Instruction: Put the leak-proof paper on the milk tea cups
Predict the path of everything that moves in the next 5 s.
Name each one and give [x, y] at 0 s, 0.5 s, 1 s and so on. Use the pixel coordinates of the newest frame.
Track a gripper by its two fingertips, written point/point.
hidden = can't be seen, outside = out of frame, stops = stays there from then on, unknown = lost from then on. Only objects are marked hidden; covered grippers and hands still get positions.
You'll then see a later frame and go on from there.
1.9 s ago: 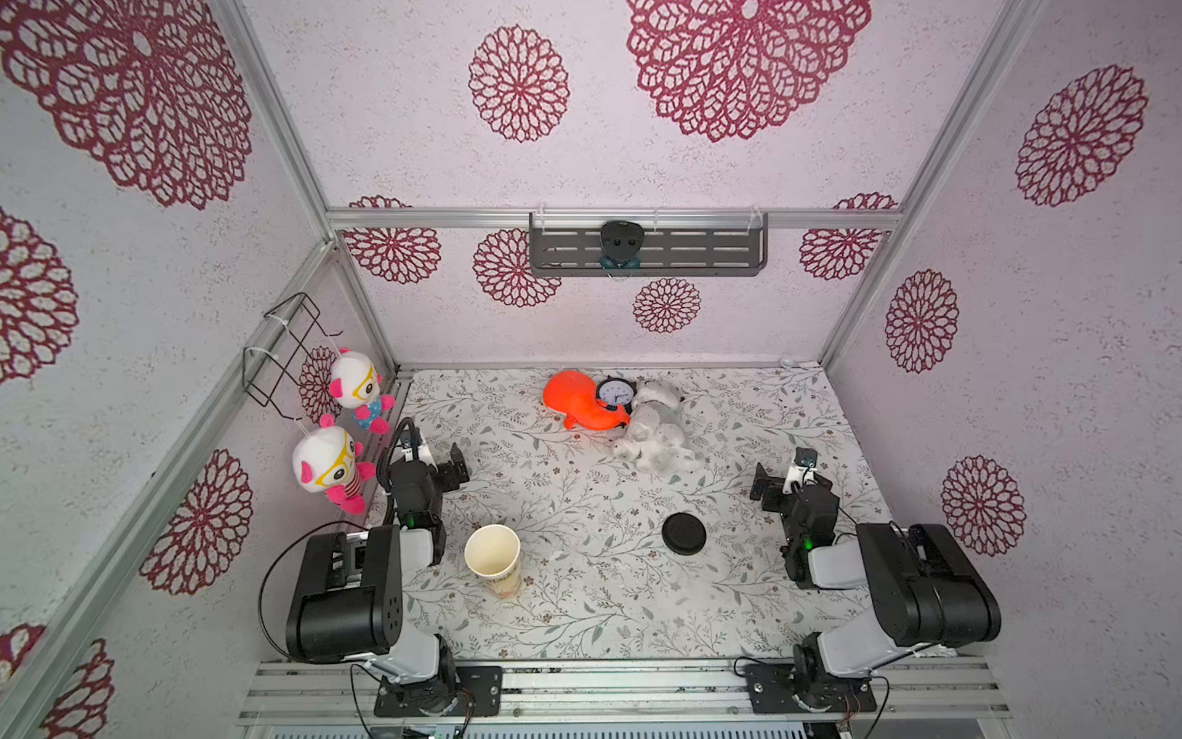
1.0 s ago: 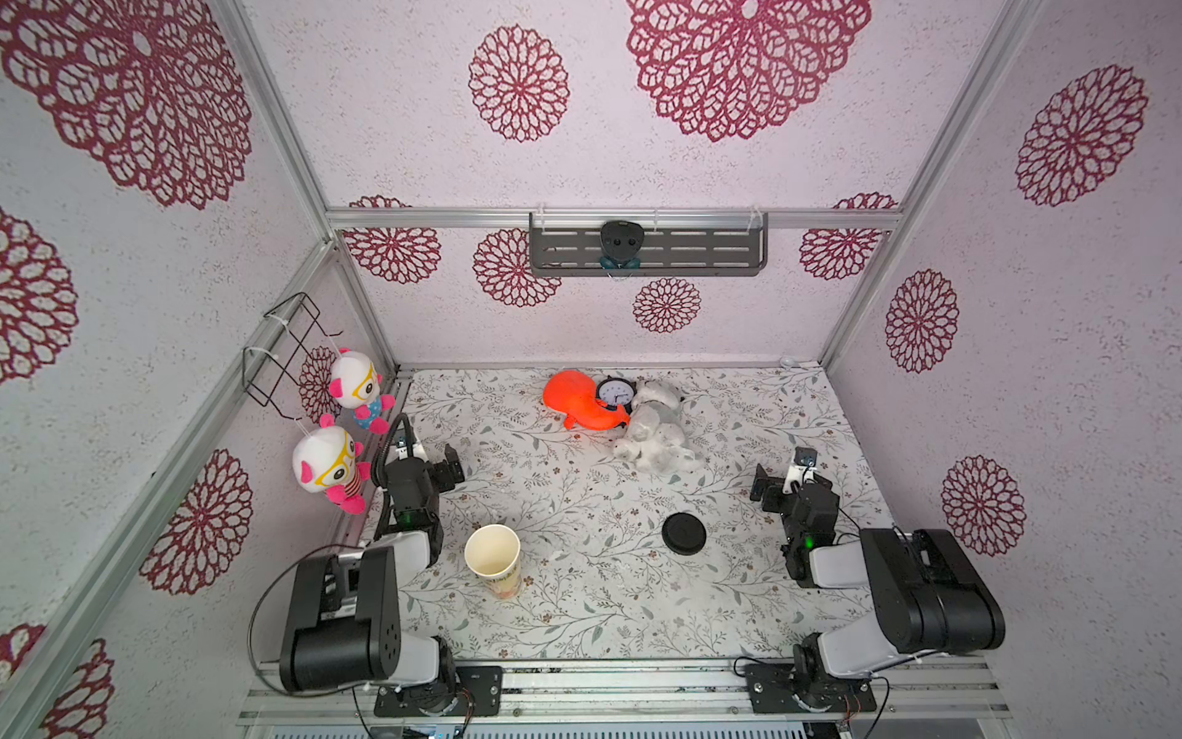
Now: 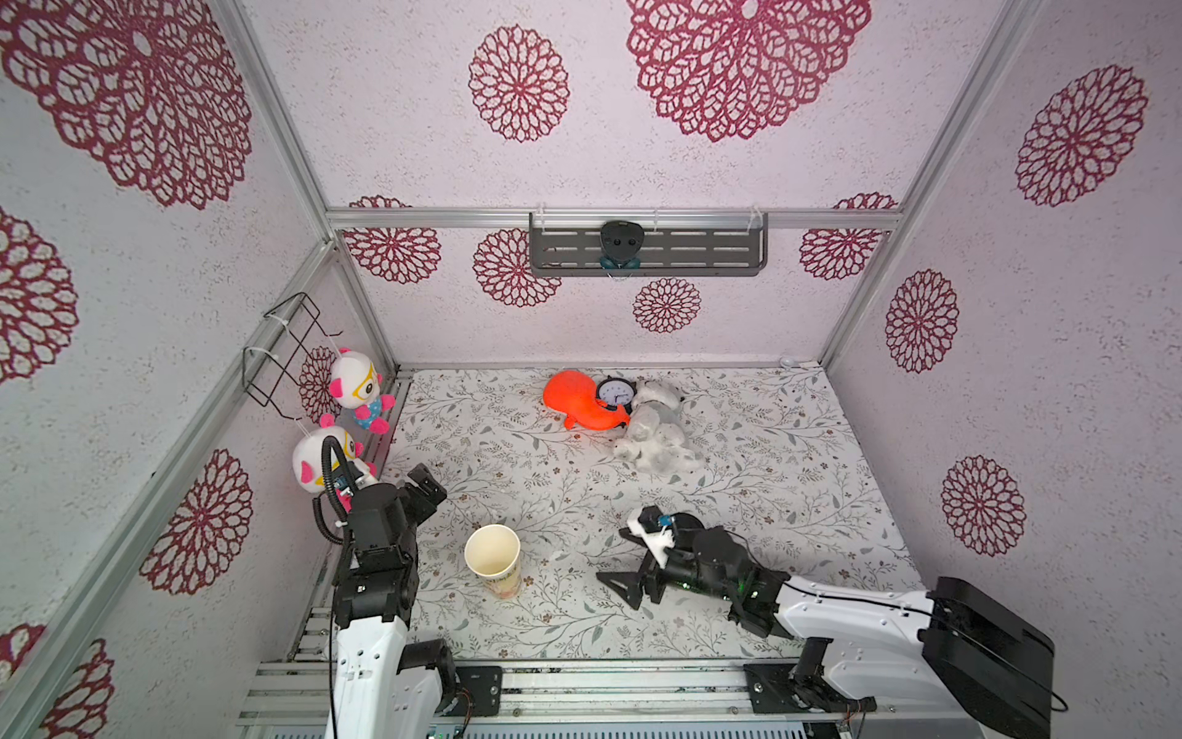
paper milk tea cup: [495, 560] [495, 560] [489, 558] [489, 552] [512, 541] [613, 482] [626, 492] stops
robot's left gripper: [381, 501]/[422, 467] [406, 498]/[445, 468] [417, 500]/[455, 471] [420, 499]/[458, 471] [421, 498]/[459, 471] [428, 497]/[464, 470] stops
robot's right gripper: [598, 572]/[620, 531] [509, 600]/[532, 548] [481, 588]/[509, 538] [471, 567]/[500, 524] [490, 555]/[515, 520] [592, 488]/[625, 469] [607, 500]/[648, 477] [618, 503]/[661, 480] [626, 525]/[667, 497] [643, 543]/[683, 516] [680, 574]/[728, 568]

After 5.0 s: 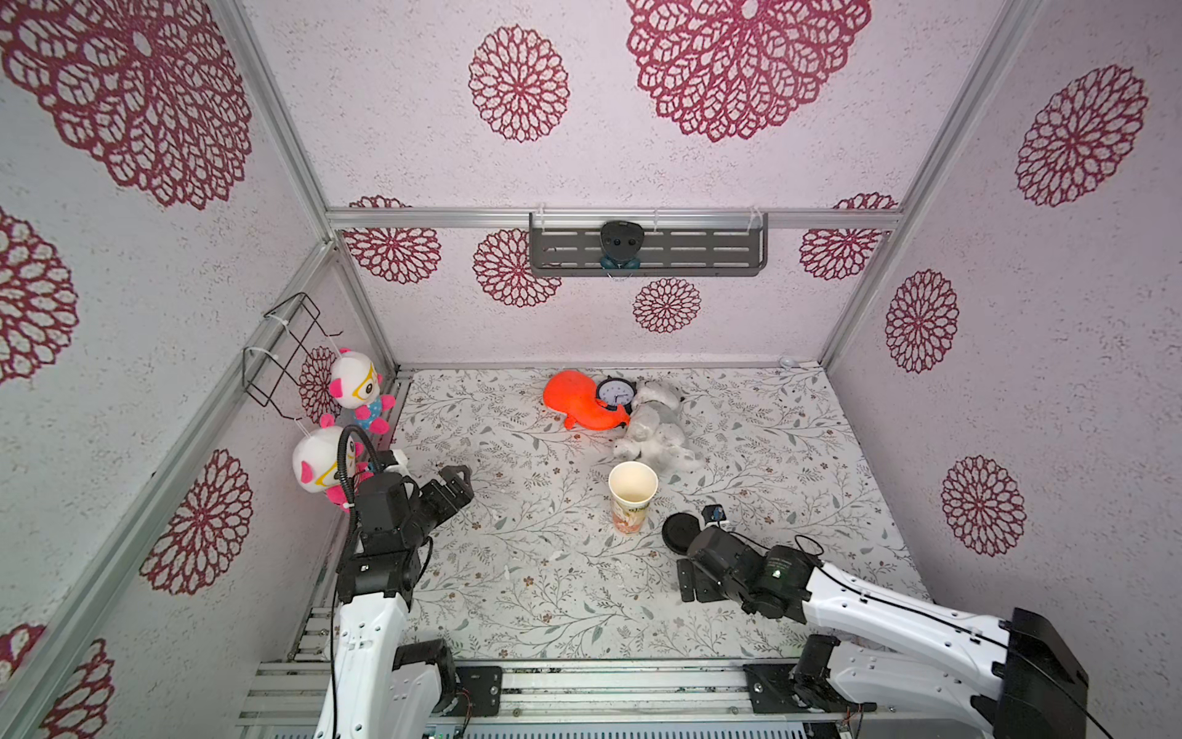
translucent round leak-proof paper: [691, 589] [691, 589] [692, 588] [707, 530] [665, 470] [639, 455] [631, 452] [632, 454] [635, 462] stops
robot's left gripper: [430, 495]/[466, 469] [429, 498]/[465, 471] [429, 498]/[466, 471] [466, 467]/[489, 448] [555, 452]/[579, 444] [594, 447]/[614, 441] [606, 440]/[621, 435] [612, 443]/[613, 443] [624, 450]/[625, 450] [618, 455]/[619, 455] [605, 461]/[606, 460]
robot's right gripper: [680, 574]/[728, 568] [695, 589]/[723, 589] [707, 583]/[711, 583] [717, 519]/[719, 519] [680, 442]/[682, 442] [654, 434]/[655, 434] [646, 432]/[647, 432] [650, 432]/[652, 432] [675, 451]/[691, 452] [663, 462]/[690, 462] [659, 464]/[693, 464]

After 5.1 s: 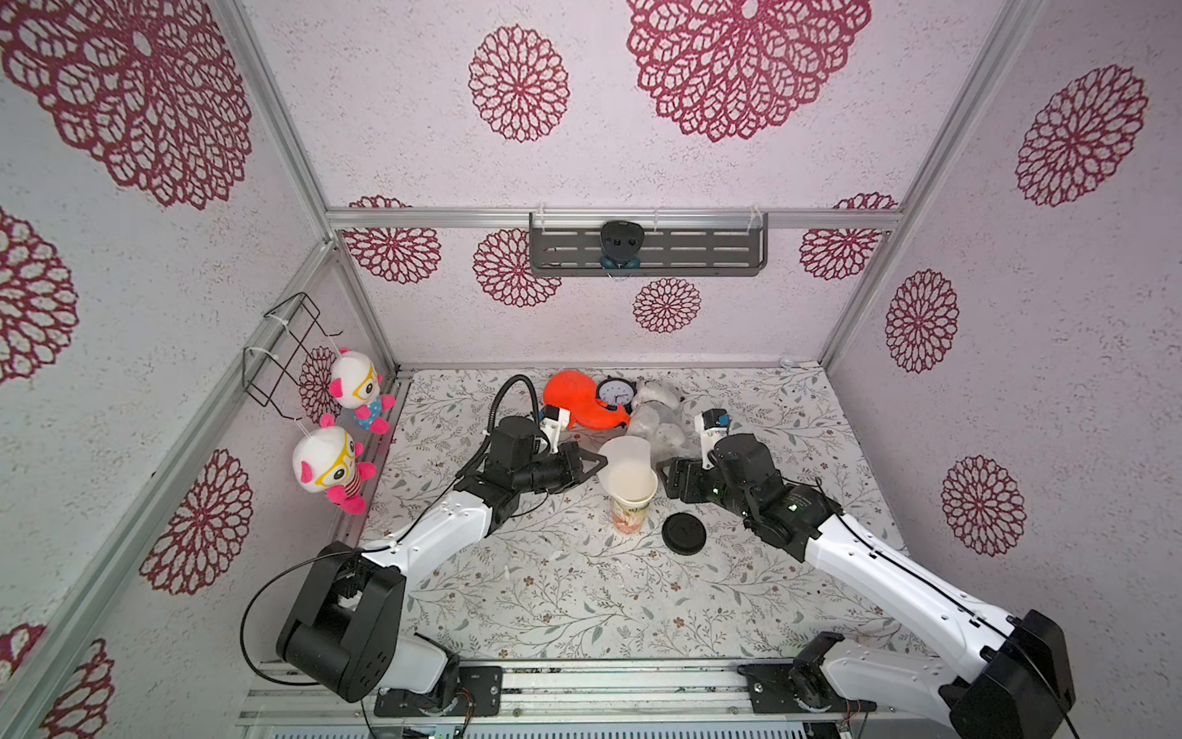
robot's left gripper: [604, 461]/[605, 460] [598, 461]/[599, 460] [603, 468]/[604, 468] [606, 471]/[607, 470] [605, 474]/[610, 472] [604, 477]/[611, 473] [603, 477]/[611, 472] [588, 469]/[602, 461] [550, 469]/[579, 458] [537, 474]/[567, 463] [535, 474]/[565, 462]
robot's right gripper: [658, 465]/[693, 464] [655, 466]/[695, 466] [653, 466]/[696, 465] [649, 469]/[692, 468] [649, 471]/[689, 470] [649, 473]/[689, 471] [650, 473]/[690, 470] [677, 483]/[721, 481] [681, 531]/[720, 527] [670, 537]/[709, 530] [666, 531]/[702, 524]

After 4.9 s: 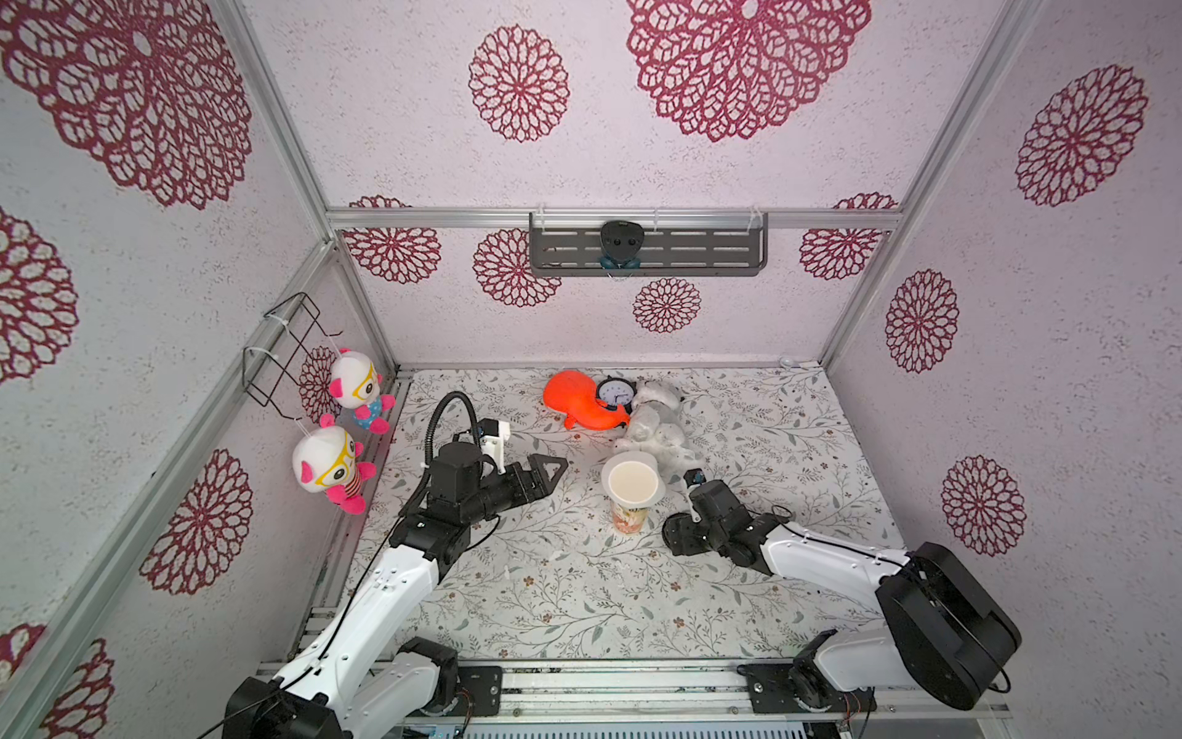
black cup lid: [683, 534] [683, 530] [693, 527] [696, 536] [701, 522] [709, 499] [672, 466] [633, 473] stops
robot's right gripper: [667, 531]/[703, 523] [669, 527]/[700, 521] [677, 524]/[709, 518] [678, 537]/[716, 530] [681, 534]/[714, 528] [695, 498]/[731, 494] [648, 463]/[681, 455] [618, 472]/[650, 458] [618, 481]/[649, 465] stops

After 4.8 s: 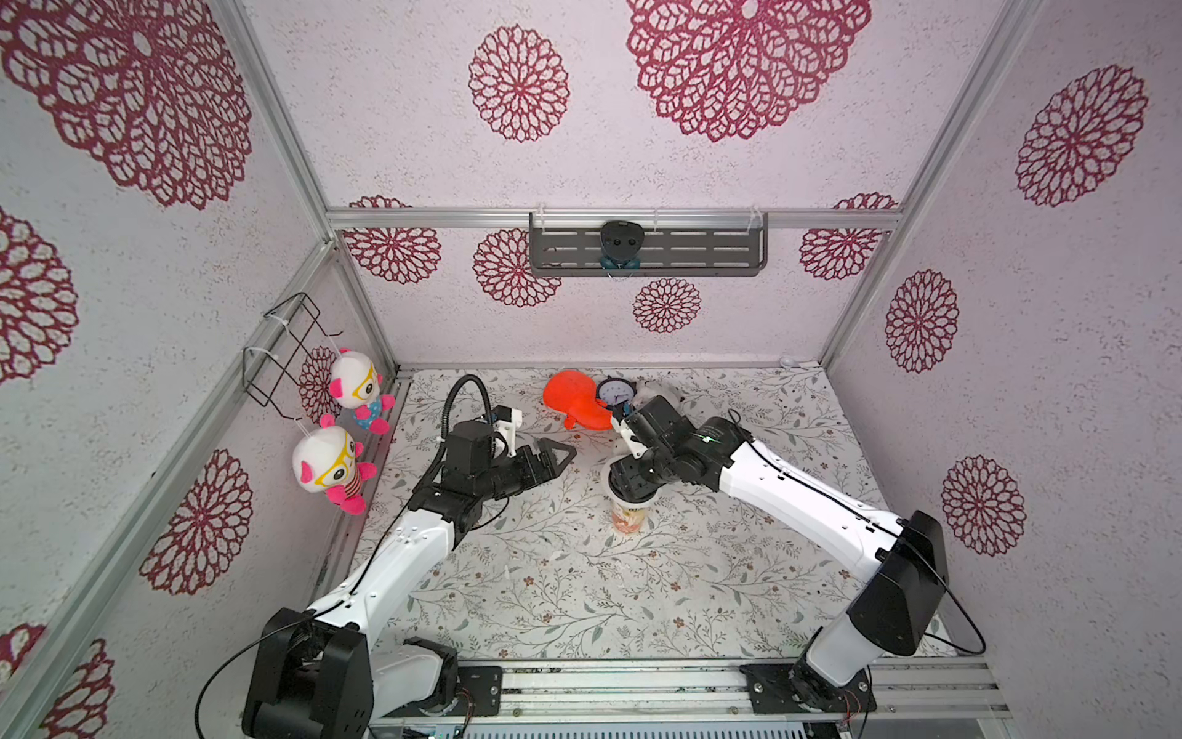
robot's left gripper: [546, 465]/[575, 451] [571, 454]/[601, 443] [591, 465]/[622, 457] [602, 471]/[629, 465] stops
robot's right gripper: [614, 481]/[645, 465] [614, 482]/[645, 465] [614, 483]/[643, 464] [615, 487]/[643, 466] [616, 486]/[643, 465] [617, 481]/[646, 461] [640, 463]/[667, 454] [661, 470]/[682, 468] [657, 473]/[677, 471] stops

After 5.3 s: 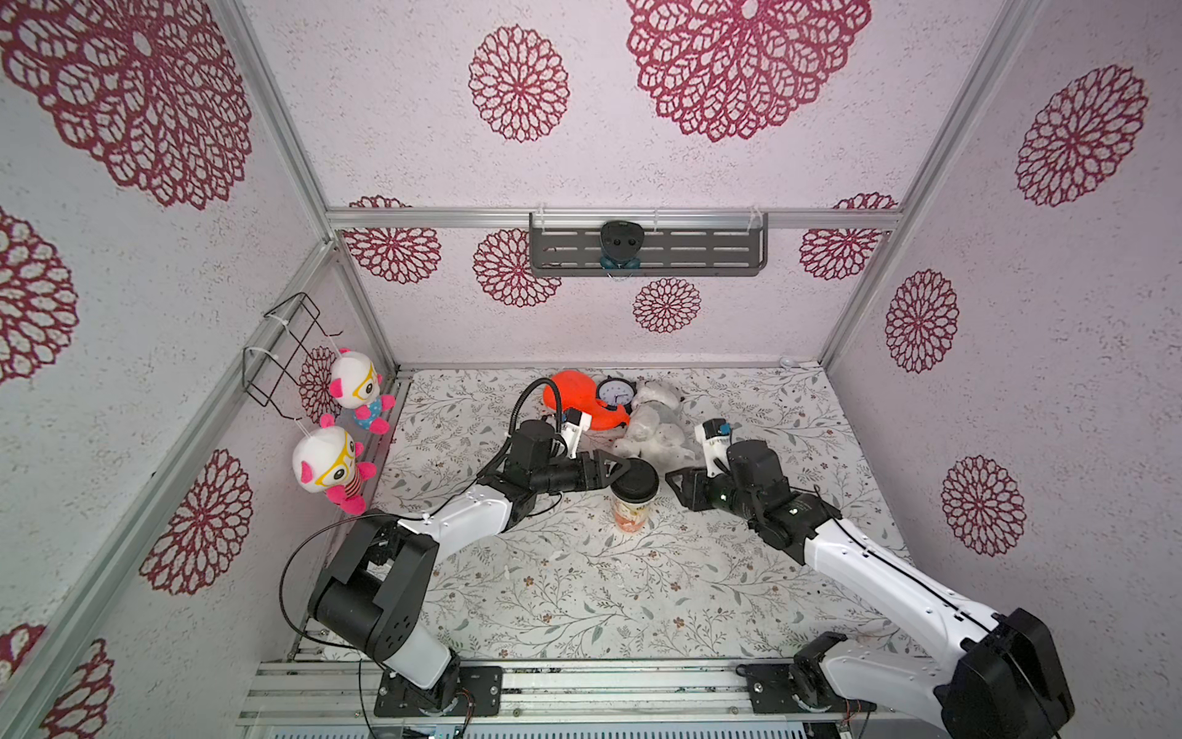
robot's left gripper: [609, 471]/[627, 468] [609, 471]/[627, 468] [608, 476]/[629, 471] [601, 476]/[619, 469] [597, 479]/[613, 471] [599, 483]/[614, 477] [606, 485]/[618, 482] [608, 484]/[618, 482] [586, 488]/[612, 482] [597, 481]/[630, 478] [608, 481]/[634, 480]
robot's right gripper: [666, 476]/[684, 474] [644, 466]/[670, 462] [645, 473]/[662, 470] stops

